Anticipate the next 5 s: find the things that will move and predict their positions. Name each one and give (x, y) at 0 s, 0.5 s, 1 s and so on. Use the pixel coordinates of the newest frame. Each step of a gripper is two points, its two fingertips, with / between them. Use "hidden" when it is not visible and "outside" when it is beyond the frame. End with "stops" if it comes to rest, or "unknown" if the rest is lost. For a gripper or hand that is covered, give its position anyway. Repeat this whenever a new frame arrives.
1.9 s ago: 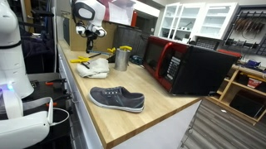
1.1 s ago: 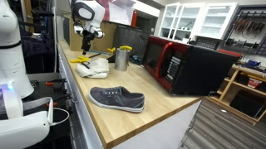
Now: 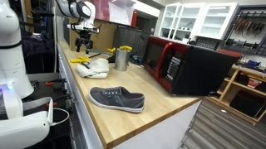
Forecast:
gripper: (87, 54)/(78, 52) (87, 57)/(78, 55) (86, 60)/(78, 58) (84, 62)/(78, 60) (82, 61)/(80, 60) (81, 61)/(80, 60) (80, 59)/(79, 57) (81, 55)/(80, 53) (84, 56)/(77, 52) (83, 53)/(72, 52) (87, 53)/(75, 53)

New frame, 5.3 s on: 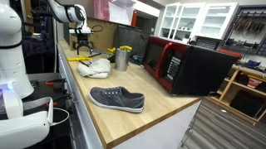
yellow T-handle hex key: (79, 61) (79, 61) (79, 61) (79, 61) (79, 61) (79, 61) (79, 61) (79, 61) (79, 61) (78, 60) (79, 56)
gripper: (90, 54)/(79, 55) (90, 55)/(79, 56) (83, 54)/(72, 54) (80, 52)/(68, 51) (79, 53)/(67, 52) (81, 59)/(69, 58) (84, 60)/(73, 61) (82, 61)/(77, 61) (80, 61)/(78, 61) (79, 60)/(77, 60) (80, 55)/(78, 55)

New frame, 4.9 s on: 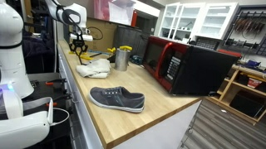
yellow T-handle hex key: (79, 56) (82, 54) (85, 51) (89, 47) (94, 42) (97, 41) (102, 41) (102, 42) (106, 38) (113, 31) (120, 30)
gripper: (80, 56)/(77, 56) (82, 53)/(80, 53) (87, 50)/(85, 50) (91, 46)/(89, 46) (97, 41)/(95, 41) (101, 40)/(99, 41) (106, 41)/(104, 41) (106, 42)/(103, 43) (109, 38)/(107, 38) (117, 28)/(115, 29) (123, 29)/(121, 29)

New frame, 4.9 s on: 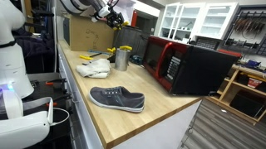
yellow T-handle hex key: (119, 30) (122, 28) (124, 26) (126, 25) (125, 24) (126, 26) (127, 29) (128, 32) stops
gripper: (123, 28)/(121, 29) (127, 27)/(125, 28) (129, 23)/(127, 24) (129, 23)/(127, 24) (129, 19)/(127, 20) (127, 30)/(125, 31) (128, 32)/(127, 33) (131, 29)/(129, 30) stops

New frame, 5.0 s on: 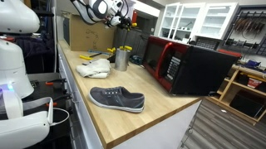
yellow T-handle hex key: (128, 31) (127, 35) (126, 37) (124, 38) (122, 40) (122, 44) (122, 47) (121, 48) (119, 48) (117, 48) (116, 49)
yellow T-handle hex key: (124, 53) (124, 53) (124, 53) (125, 53) (124, 53) (122, 53) (120, 52) (118, 52) (115, 50) (113, 50) (112, 50)
metal cup: (122, 60) (122, 60) (122, 60) (122, 60) (121, 60) (119, 60) (119, 60) (117, 60) (115, 58) (113, 58) (113, 58)
gripper: (131, 29)/(129, 29) (129, 32)/(128, 33) (129, 35)/(127, 35) (128, 34)/(126, 35) (124, 37)/(122, 37) (124, 40)/(122, 41) (125, 47)/(120, 49) (125, 45)/(116, 48) (122, 43)/(112, 47) (116, 44)/(111, 46) (114, 44)/(114, 44)

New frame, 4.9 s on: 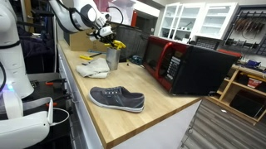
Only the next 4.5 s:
gripper: (114, 45)/(113, 45) (116, 35)/(116, 35) (117, 38)/(117, 38) (118, 34)/(118, 34) (116, 25)/(116, 25) (115, 23)/(114, 23) (108, 27)/(108, 27) (108, 30)/(104, 29) stops

